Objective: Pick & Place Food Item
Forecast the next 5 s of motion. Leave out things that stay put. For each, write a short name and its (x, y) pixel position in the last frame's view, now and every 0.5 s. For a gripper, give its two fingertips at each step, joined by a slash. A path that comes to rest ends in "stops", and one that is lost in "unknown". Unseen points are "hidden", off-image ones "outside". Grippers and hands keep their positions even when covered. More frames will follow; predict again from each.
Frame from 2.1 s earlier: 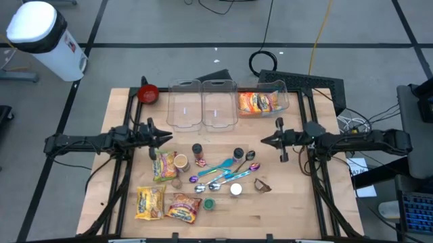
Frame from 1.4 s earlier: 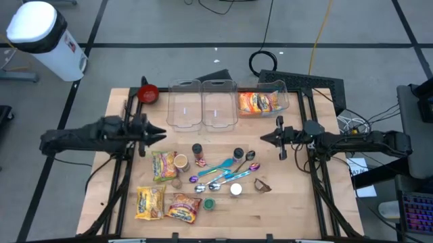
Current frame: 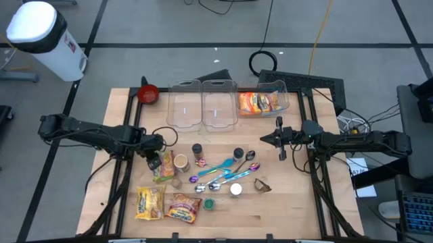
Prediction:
green ramen packet: (164, 166) (163, 163) (159, 139) (172, 116) (210, 104) (229, 97) (235, 95) (236, 95) (235, 96) (244, 98) (268, 86)
robot's left gripper: (154, 157)/(156, 160) (154, 157)/(154, 157) (144, 136)/(144, 136) (163, 104)/(163, 104) (212, 93)/(212, 93) (231, 87)/(231, 87) (232, 87)/(232, 87) (232, 88)/(232, 88) (232, 88)/(233, 88) (227, 89)/(232, 98) (223, 87)/(231, 100)
robot's right gripper: (260, 140)/(260, 140) (260, 140)/(260, 140) (260, 140)/(260, 140) (260, 140)/(260, 140) (260, 128)/(261, 127) (258, 117)/(261, 109) (248, 105)/(250, 97) (242, 101)/(244, 95) (244, 98)/(244, 97) (252, 93)/(252, 93) (271, 82)/(271, 82)

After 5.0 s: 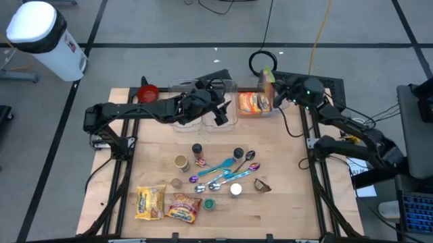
green ramen packet: (268, 86) (260, 90) (254, 94) (248, 99) (256, 98) (258, 98) (257, 99) stops
robot's right gripper: (271, 82)/(271, 82) (262, 89)/(262, 89) (249, 91)/(249, 91) (249, 98)/(249, 98) (264, 96)/(264, 96) (262, 96)/(269, 92) (263, 104)/(268, 103) (261, 101)/(265, 100) (259, 98)/(264, 95) (257, 102)/(262, 100) (261, 97)/(261, 96)

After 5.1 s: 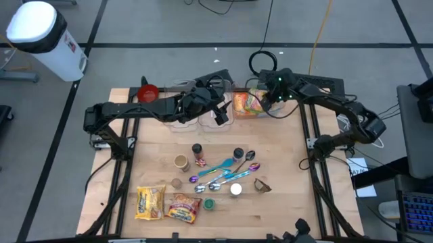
green ramen packet: (256, 101) (256, 101) (256, 101) (257, 100) (261, 100) (268, 100) stops
robot's left gripper: (224, 87)/(231, 100) (224, 87)/(231, 100) (224, 87)/(231, 100) (224, 87)/(231, 100) (224, 87)/(231, 100) (224, 87)/(231, 100) (224, 87)/(231, 100) (216, 99)/(221, 113) (190, 132)/(191, 145) (157, 171)/(166, 178) (143, 194)/(155, 199)
robot's right gripper: (262, 96)/(262, 96) (269, 91)/(270, 91) (261, 100)/(267, 96) (264, 98)/(264, 98) (267, 96)/(267, 96) (278, 93)/(278, 93) (276, 91)/(279, 89) (272, 91)/(278, 85) (262, 125)/(263, 118) (259, 137)/(258, 129) (258, 138)/(257, 130)

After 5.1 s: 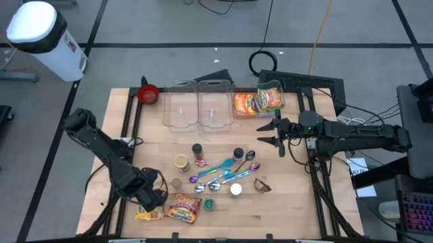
yellow ramen packet: (150, 202) (150, 202) (150, 202) (149, 202) (145, 195) (151, 170) (184, 129) (213, 104) (219, 102) (225, 97) (238, 86)
robot's left gripper: (142, 194)/(154, 199) (136, 196)/(150, 197) (137, 201)/(149, 203) (142, 201)/(145, 202) (144, 198)/(144, 198) (150, 166)/(150, 166) (176, 123)/(176, 123) (213, 102)/(213, 102) (216, 102)/(216, 102) stops
robot's right gripper: (258, 138)/(257, 131) (258, 140)/(257, 133) (258, 140)/(257, 133) (258, 140)/(257, 133) (258, 140)/(257, 133) (258, 140)/(257, 133) (256, 135)/(256, 128) (244, 114)/(246, 106) (233, 103)/(235, 95) (228, 103)/(229, 99) (229, 102)/(229, 102)

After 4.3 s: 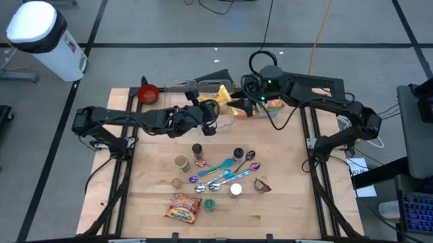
yellow ramen packet: (220, 101) (233, 91) (246, 80) (258, 70) (251, 87) (249, 99) (250, 102) (250, 101) (251, 100) stops
robot's left gripper: (216, 102)/(216, 102) (216, 102)/(216, 103) (210, 98)/(216, 109) (205, 93)/(213, 106) stops
robot's right gripper: (228, 104)/(230, 97) (229, 101)/(229, 101) (237, 101)/(237, 101) (256, 75)/(256, 75) (255, 89)/(255, 89) (252, 92)/(252, 92) (254, 99)/(254, 99) (255, 101)/(255, 101) (250, 101)/(250, 101) (245, 96)/(244, 94) (247, 84)/(251, 75)

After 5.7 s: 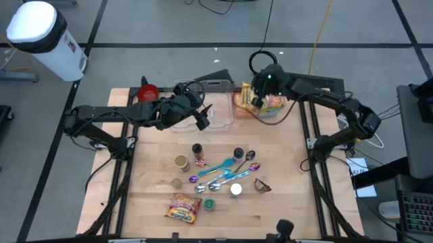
yellow ramen packet: (253, 97) (252, 97) (251, 97) (247, 99) (244, 101) stops
robot's left gripper: (204, 92)/(212, 103) (204, 92)/(212, 103) (204, 92)/(212, 103) (204, 92)/(212, 103) (204, 92)/(212, 103) (203, 92)/(212, 104) (204, 119)/(208, 132) (191, 165)/(190, 179) (187, 186)/(186, 200) (187, 200)/(185, 214) (185, 205)/(184, 212)
robot's right gripper: (251, 89)/(252, 87) (247, 99)/(251, 93) (247, 97)/(248, 95) (244, 98)/(244, 98) (241, 100)/(241, 100) (241, 101)/(244, 95) (251, 114)/(255, 105) (255, 137)/(256, 127) (256, 143)/(256, 133) stops

